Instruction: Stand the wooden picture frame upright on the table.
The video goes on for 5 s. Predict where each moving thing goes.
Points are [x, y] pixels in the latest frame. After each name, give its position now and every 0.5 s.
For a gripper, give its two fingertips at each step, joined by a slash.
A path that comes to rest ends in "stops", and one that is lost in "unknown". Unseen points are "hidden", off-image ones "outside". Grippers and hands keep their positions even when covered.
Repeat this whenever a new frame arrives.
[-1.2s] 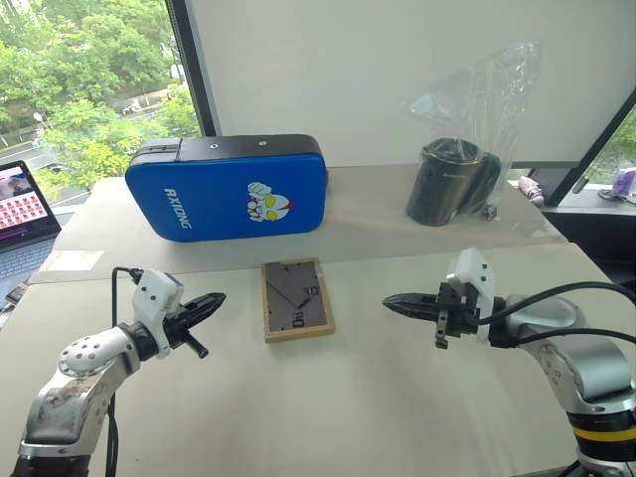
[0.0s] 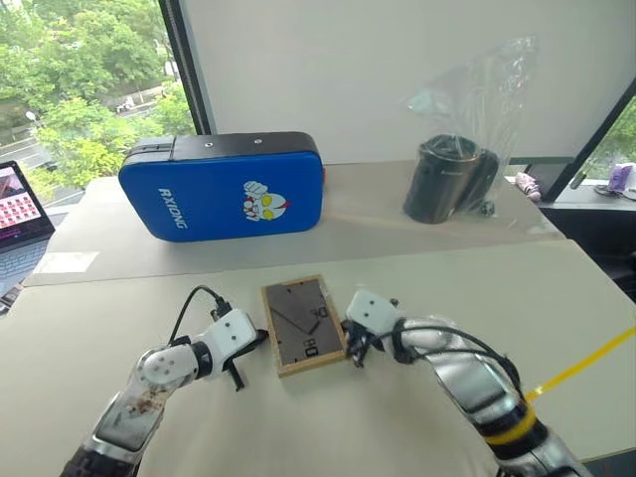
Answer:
wooden picture frame: [303, 326] [303, 326] [300, 326] [302, 325] [305, 321] [297, 319] [297, 318] stops
left gripper: [267, 332]/[268, 335] [260, 340]/[261, 343] [249, 330]/[250, 343] [257, 319]/[256, 345] [283, 319]/[279, 348] [288, 328]/[282, 344] [288, 327]/[282, 343] [286, 328]/[280, 344] [288, 329]/[282, 345] [290, 330]/[284, 346] [275, 318]/[275, 340]
right gripper: [342, 324]/[344, 327] [346, 344]/[347, 347] [341, 348]/[342, 351] [341, 344]/[342, 347] [341, 336]/[342, 339] [329, 334]/[330, 336] [302, 317]/[307, 314] [274, 315]/[281, 309] [282, 313]/[288, 307] [354, 292]/[352, 325] [354, 292]/[353, 327]

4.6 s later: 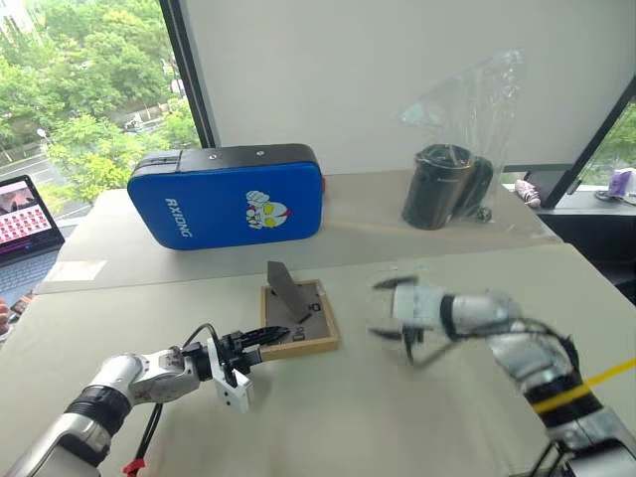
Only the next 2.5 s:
wooden picture frame: [297, 317] [297, 312] [296, 306] [311, 289] [324, 293] [335, 296]
left gripper: [290, 330]/[284, 346] [271, 315]/[273, 338] [251, 301]/[262, 330] [219, 292]/[243, 318] [225, 301]/[250, 327] [221, 304]/[248, 328]
right gripper: [372, 287]/[368, 330] [350, 293]/[349, 326] [329, 299]/[331, 322] [337, 287]/[338, 300] [348, 295]/[353, 289] [374, 303]/[385, 281]

